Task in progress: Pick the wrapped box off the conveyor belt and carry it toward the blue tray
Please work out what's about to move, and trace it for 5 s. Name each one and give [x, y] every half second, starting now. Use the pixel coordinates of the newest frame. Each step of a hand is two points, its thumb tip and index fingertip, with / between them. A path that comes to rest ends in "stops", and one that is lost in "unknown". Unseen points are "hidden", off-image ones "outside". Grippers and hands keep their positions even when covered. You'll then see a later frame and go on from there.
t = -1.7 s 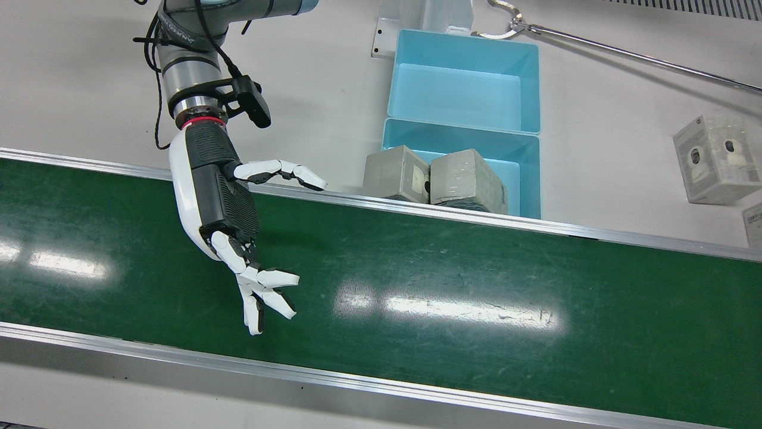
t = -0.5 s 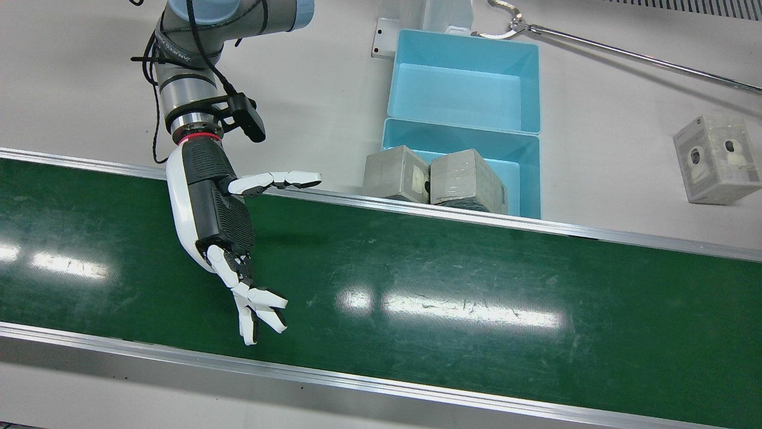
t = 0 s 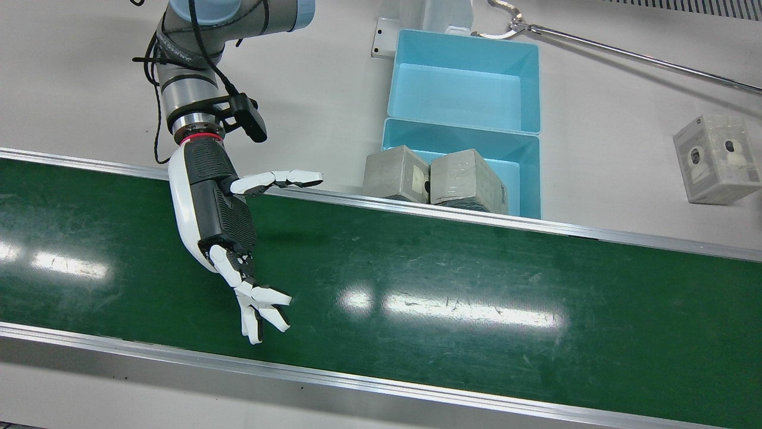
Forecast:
white plastic-wrapped box: hidden hidden hidden [758, 237] [759, 275] [760, 313] [759, 325] [756, 321] [732, 315] [712, 310] [694, 307]
white and black robot hand: [323, 179]/[290, 299] [328, 177]/[298, 297] [333, 176]/[305, 294] stops

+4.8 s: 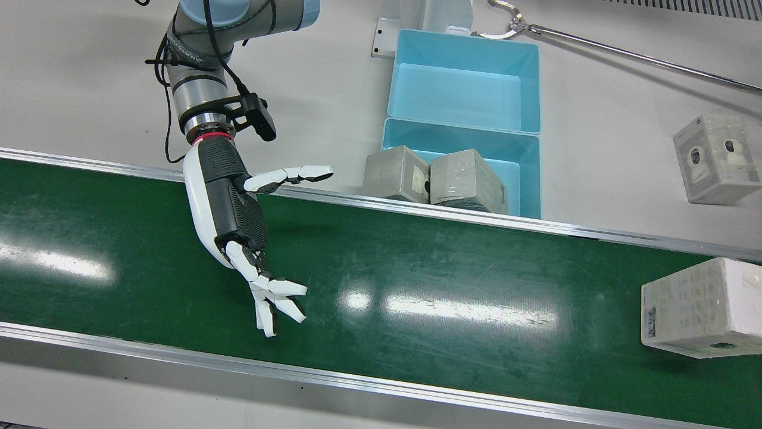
white plastic-wrapped box: [705, 309] [681, 304] [658, 300] [632, 296] [599, 292] [566, 287] [534, 283] [505, 279] [488, 276] [459, 272] [424, 267]
white and black robot hand: [332, 172]/[306, 290] [333, 171]/[308, 288] [334, 171]/[309, 286] [334, 172]/[310, 285] [332, 178]/[308, 287] [331, 185]/[305, 290] [329, 189]/[303, 292] [327, 189]/[301, 293] [326, 189]/[301, 293] [327, 188]/[299, 301] [329, 186]/[298, 307]

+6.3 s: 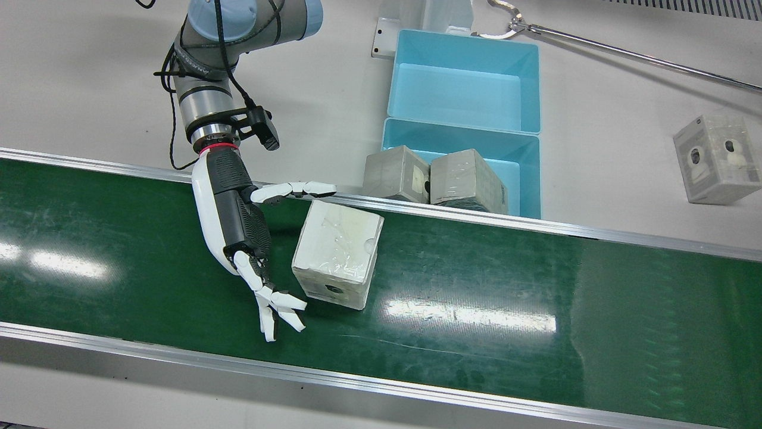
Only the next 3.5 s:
white plastic-wrapped box: [337, 255] [313, 251] [357, 220] [445, 173] [534, 125] [548, 127] [547, 140] [547, 148]
white and black robot hand: [335, 189]/[306, 305] [327, 200]/[307, 297] [368, 179]/[362, 258] [442, 138]/[453, 199] [515, 98]/[544, 140] [536, 75]/[569, 132] [546, 57]/[581, 135] [551, 46]/[587, 137]

